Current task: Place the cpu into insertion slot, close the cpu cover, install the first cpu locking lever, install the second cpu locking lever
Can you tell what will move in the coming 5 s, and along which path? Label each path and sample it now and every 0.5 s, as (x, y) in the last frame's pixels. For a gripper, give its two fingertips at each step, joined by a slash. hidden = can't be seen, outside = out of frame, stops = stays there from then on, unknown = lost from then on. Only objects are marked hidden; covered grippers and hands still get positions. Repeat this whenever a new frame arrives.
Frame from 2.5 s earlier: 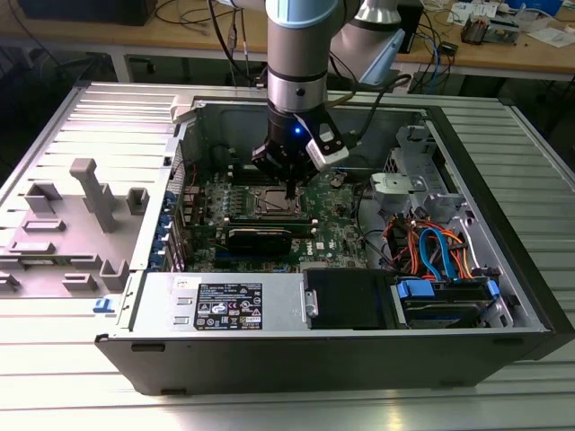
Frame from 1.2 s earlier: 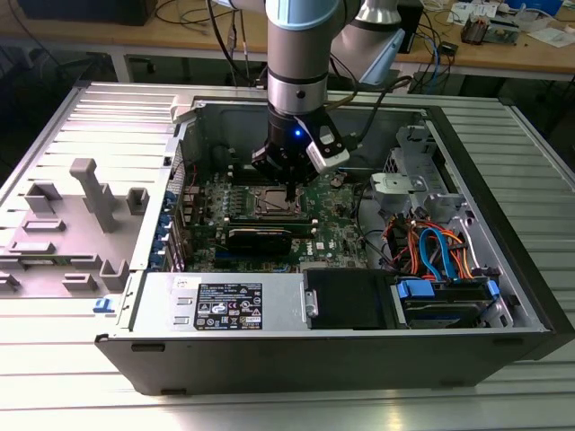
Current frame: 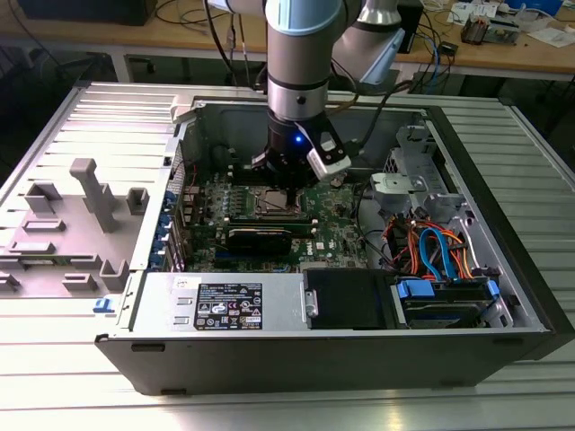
gripper: (291, 203)/(290, 203) (284, 205)/(284, 205) (282, 205)/(282, 205) (282, 205)/(282, 205) (282, 205)/(282, 205) (281, 205)/(280, 206) (278, 208)/(278, 208) (275, 211)/(274, 211) (269, 211)/(269, 211) stops

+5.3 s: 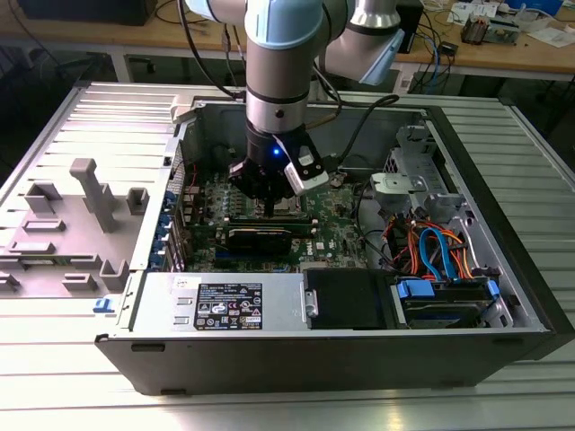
gripper: (269, 211)/(269, 211) (269, 213)/(269, 213) (268, 213)/(268, 213) (264, 212)/(264, 212) (261, 211)/(260, 211) (260, 212)/(259, 212) (258, 213)/(257, 213) stops

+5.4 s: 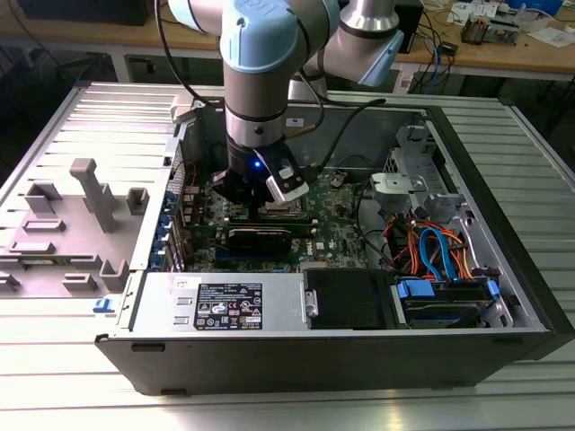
gripper: (254, 214)/(253, 214) (253, 212)/(253, 212) (263, 209)/(263, 209) (273, 209)/(272, 209) (273, 211)/(273, 211) (271, 210)/(271, 210) (268, 210)/(268, 210) (267, 210)/(266, 210) (265, 211)/(264, 211) (262, 211)/(262, 211) (259, 212)/(259, 212)

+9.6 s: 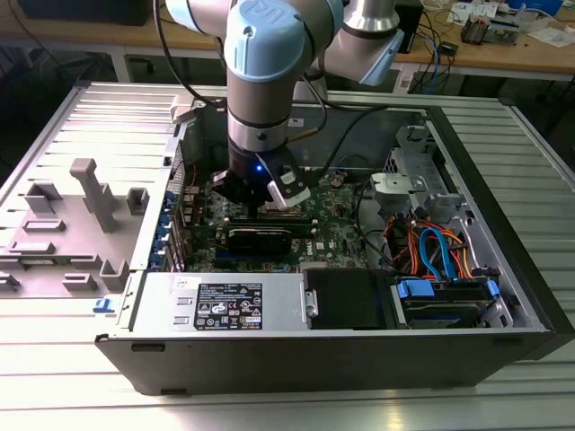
gripper: (253, 212)/(252, 212) (254, 212)/(254, 212) (254, 211)/(254, 211) (255, 210)/(254, 210) (255, 197)/(255, 197) (260, 195)/(260, 195) (266, 191)/(266, 191) (268, 191)/(268, 191) (270, 193)/(270, 193) (272, 197)/(272, 197) (272, 201)/(271, 201)

